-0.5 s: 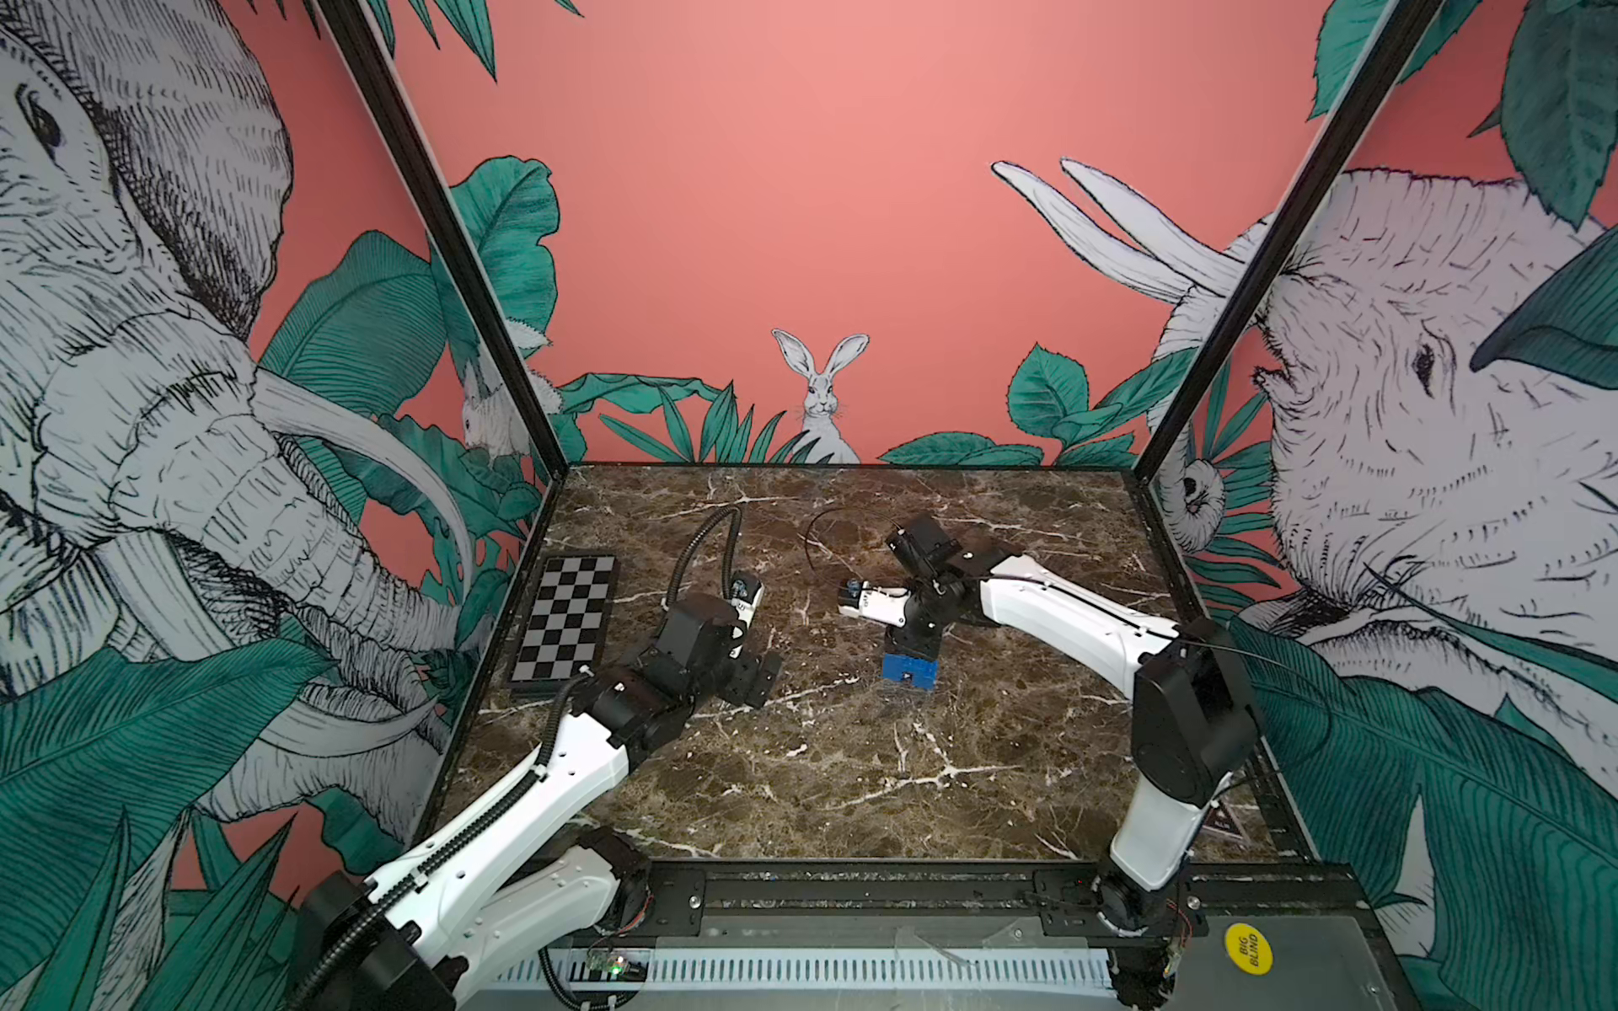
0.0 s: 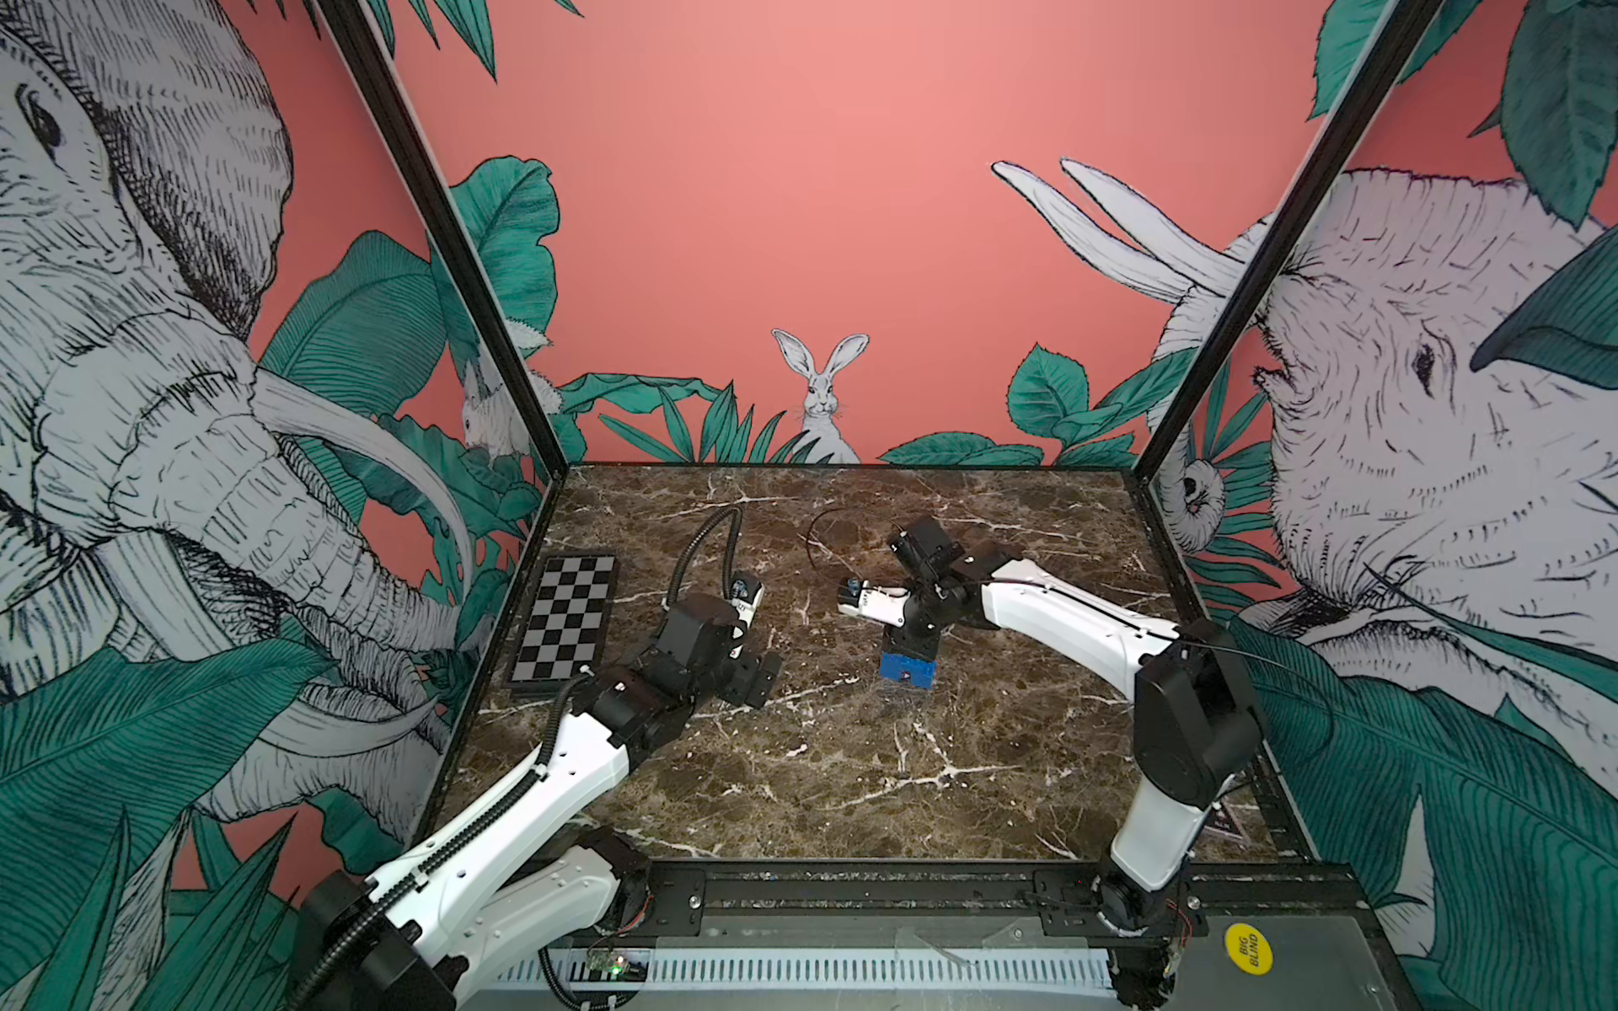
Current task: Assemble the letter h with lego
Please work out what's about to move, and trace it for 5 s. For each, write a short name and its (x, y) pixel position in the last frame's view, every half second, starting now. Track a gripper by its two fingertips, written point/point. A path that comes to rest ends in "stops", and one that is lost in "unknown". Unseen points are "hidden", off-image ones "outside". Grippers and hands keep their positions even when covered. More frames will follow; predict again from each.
blue lego letter h: (908, 662) (897, 674) (887, 685) (859, 695) stops
left gripper: (776, 660)/(759, 705) (777, 660)/(760, 705) (779, 660)/(761, 705) (779, 662)/(761, 708) (779, 665)/(761, 710) (714, 647)/(737, 678) (650, 629)/(713, 645) (604, 632)/(686, 633) (588, 633)/(673, 627) (599, 612)/(680, 609) (601, 612)/(684, 607)
right gripper: (890, 650)/(923, 655) (881, 656)/(910, 660) (872, 662)/(898, 665) (844, 660)/(862, 662) (847, 660)/(865, 662) (913, 647)/(952, 639) (980, 634)/(1040, 616) (1026, 632)/(1105, 619) (1047, 629)/(1135, 629) (1049, 617)/(1135, 622) (1049, 615)/(1135, 620)

